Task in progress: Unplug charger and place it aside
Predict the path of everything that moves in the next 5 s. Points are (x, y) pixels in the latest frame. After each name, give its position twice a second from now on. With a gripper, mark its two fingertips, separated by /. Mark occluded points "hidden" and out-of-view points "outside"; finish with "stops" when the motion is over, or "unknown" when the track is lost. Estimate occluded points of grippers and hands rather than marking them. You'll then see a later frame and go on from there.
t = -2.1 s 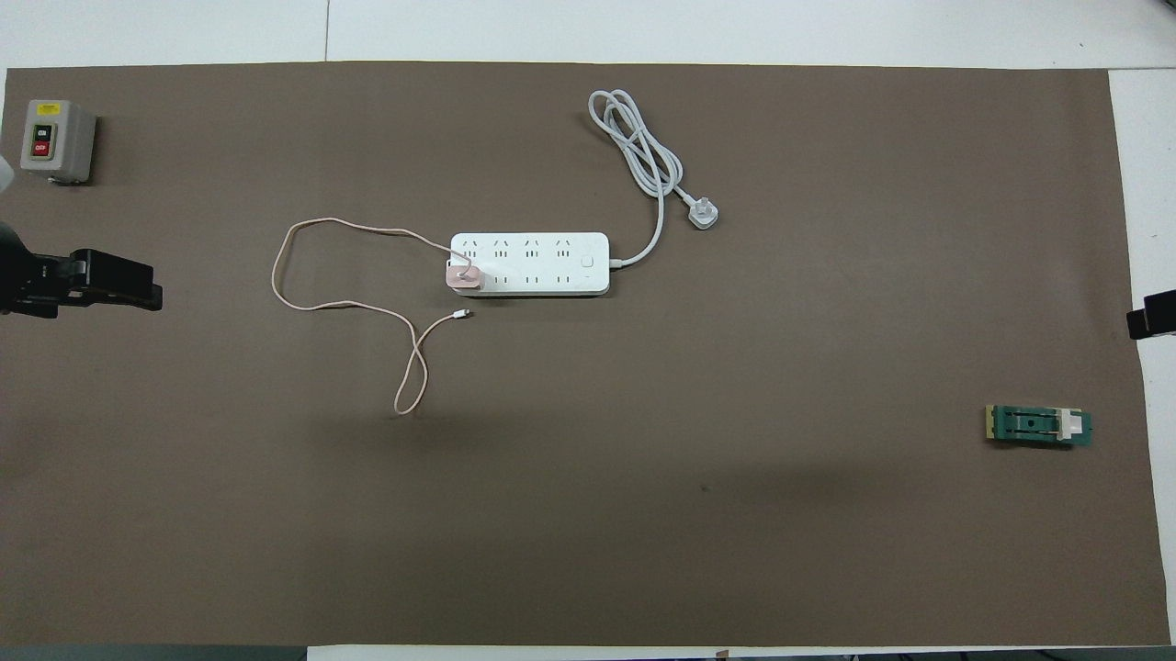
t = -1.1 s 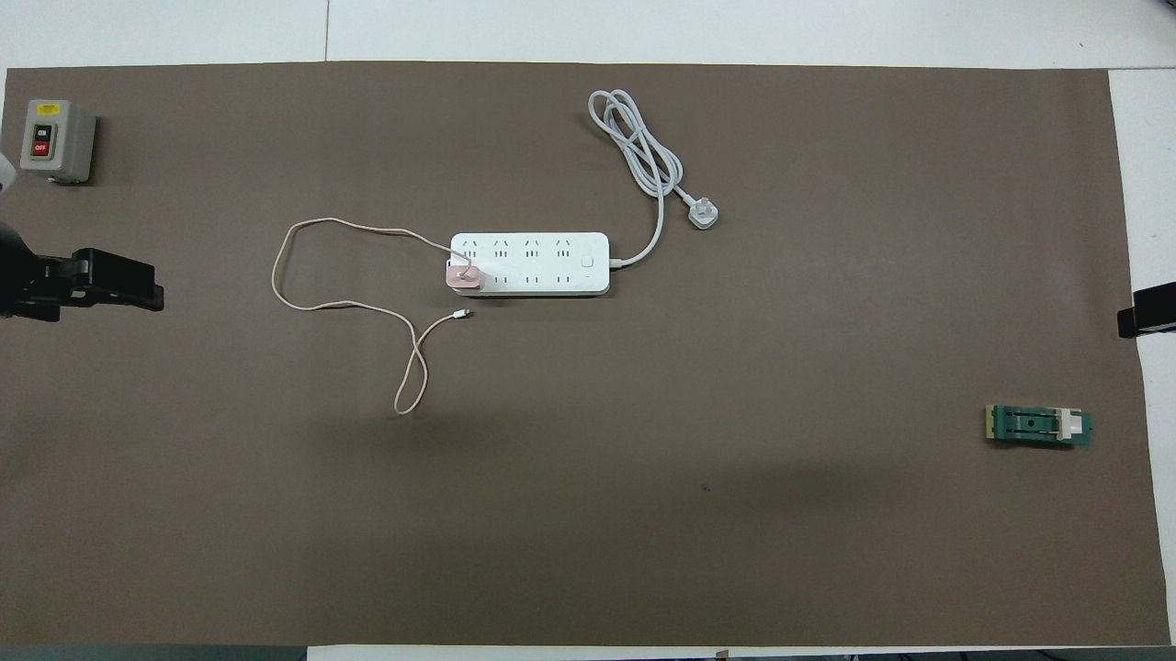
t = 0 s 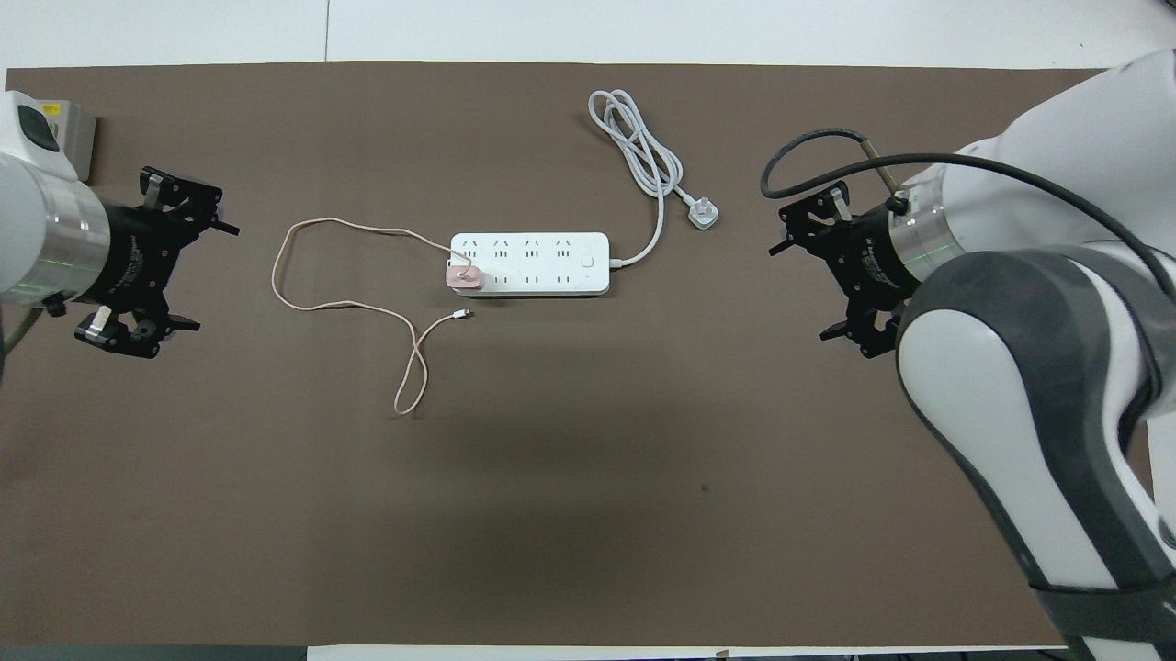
robot's left gripper: (225, 231)/(188, 318) (326, 222)/(323, 299) (361, 224)/(365, 295) (408, 242)/(414, 308) (425, 245)/(430, 310) (439, 253)/(445, 318) (449, 257)/(455, 321) (452, 267)/(458, 331) (463, 264)/(470, 328) stops
robot's right gripper: (825, 328)/(778, 252) (723, 302)/(706, 225) (657, 309)/(649, 240) (627, 319)/(621, 254) (624, 313)/(618, 249) (616, 308)/(611, 245) (606, 313)/(599, 251) (598, 304)/(590, 241) (598, 301)/(590, 239) stops

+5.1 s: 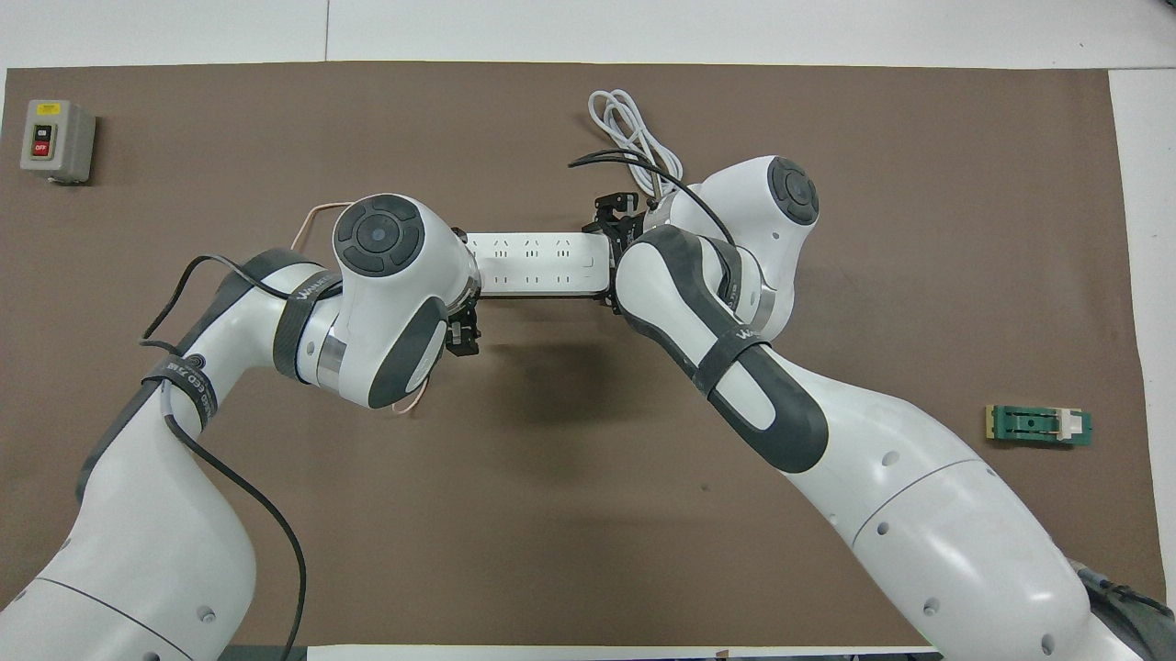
pink charger with cable: hidden hidden hidden hidden hidden hidden hidden (401, 296) (281, 301) (185, 324) (200, 374)
robot's left gripper: (465, 267)/(472, 330) (465, 267)/(471, 330) (467, 268)/(471, 315) (467, 268)/(469, 291) (468, 268)/(468, 290) (466, 267)/(466, 289) (455, 288)/(453, 312) (417, 287)/(405, 309) (314, 298)/(288, 311) (182, 319)/(155, 324) (224, 377)/(201, 379)
robot's right gripper: (599, 293)/(588, 232) (599, 291)/(589, 233) (599, 291)/(589, 233) (599, 291)/(590, 233) (599, 291)/(590, 233) (599, 291)/(590, 233) (599, 291)/(590, 233) (599, 291)/(590, 233) (598, 291)/(590, 230) (604, 280)/(595, 216) (611, 264)/(603, 195)

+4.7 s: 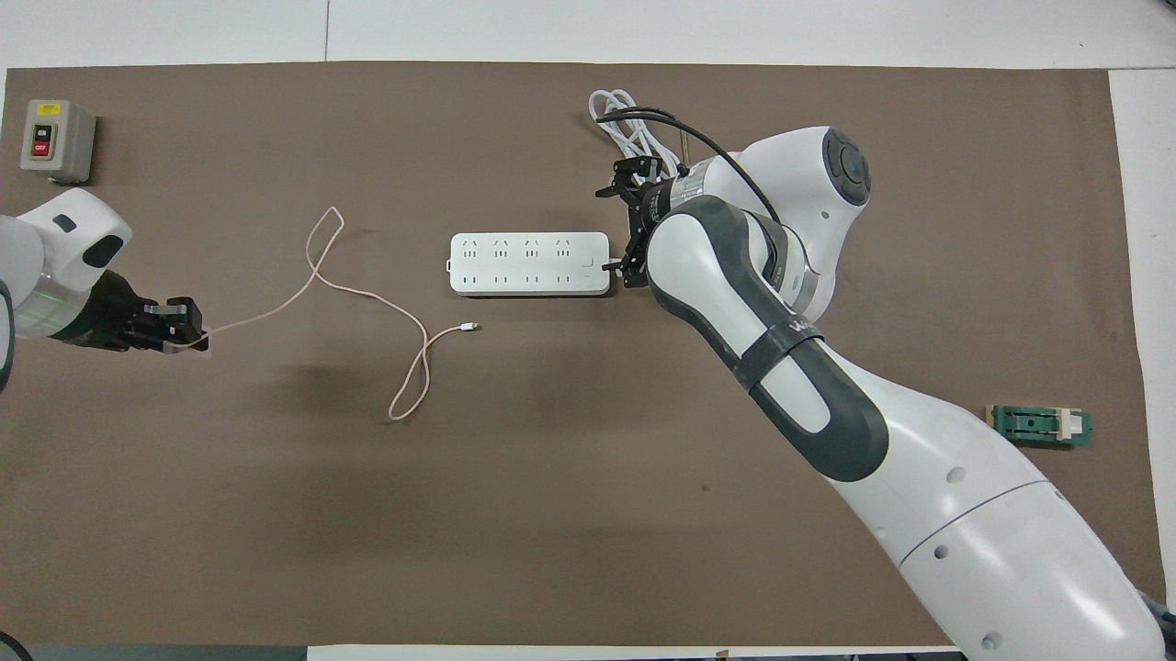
pink charger with cable: (180, 340) (215, 398) (235, 423) (225, 429) (214, 433) stops
robot's left gripper: (199, 340)/(175, 344) (233, 405)/(211, 404) (245, 427)/(225, 427) (241, 426)/(217, 426) (183, 429)/(124, 429) (84, 396)/(12, 406) (51, 344)/outside (41, 306)/outside (90, 318)/outside (147, 297)/(50, 304) (184, 301)/(89, 303)
robot's right gripper: (608, 264)/(601, 197) (625, 256)/(616, 184) (693, 245)/(673, 168) (798, 239)/(754, 169) (946, 223)/(871, 185) (1064, 234)/(972, 229) outside/(1085, 292) outside/(1124, 325) stops

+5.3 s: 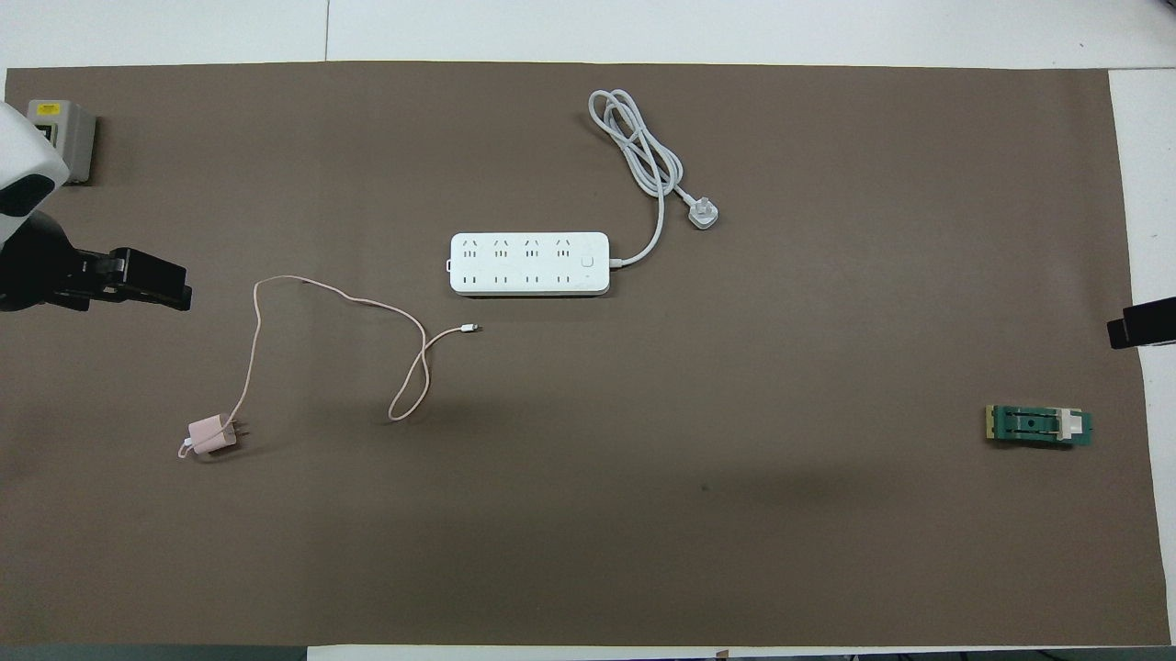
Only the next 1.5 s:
robot's left gripper: (180, 297)/(84, 299) (152, 292)/(50, 292) stops

